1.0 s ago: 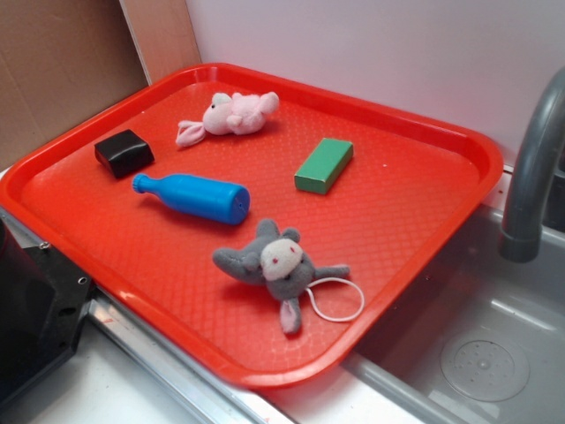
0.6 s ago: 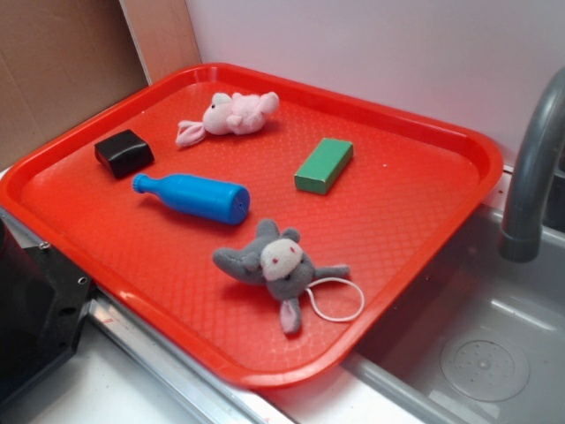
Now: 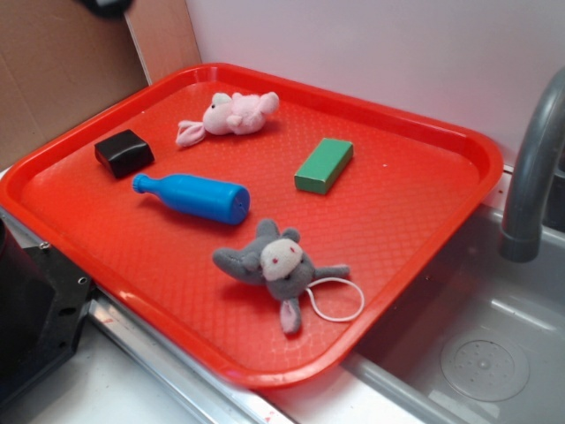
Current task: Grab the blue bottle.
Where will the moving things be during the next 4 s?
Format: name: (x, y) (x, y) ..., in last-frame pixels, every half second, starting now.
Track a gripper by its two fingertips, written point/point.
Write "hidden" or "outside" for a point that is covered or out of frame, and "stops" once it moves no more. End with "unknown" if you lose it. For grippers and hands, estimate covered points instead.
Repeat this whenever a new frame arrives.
blue plastic bottle: (194, 198) (194, 198) (194, 198) (194, 198) (194, 198) (199, 189) (198, 178) (198, 166) (186, 44)
robot's right gripper: outside/(115, 11) (58, 75)/(59, 135) (140, 108)/(147, 161) (188, 112)/(198, 159) (186, 150)/(195, 196) (178, 178)/(189, 222) (170, 184)/(183, 214) (166, 184)/(179, 208) (144, 78)/(173, 91)

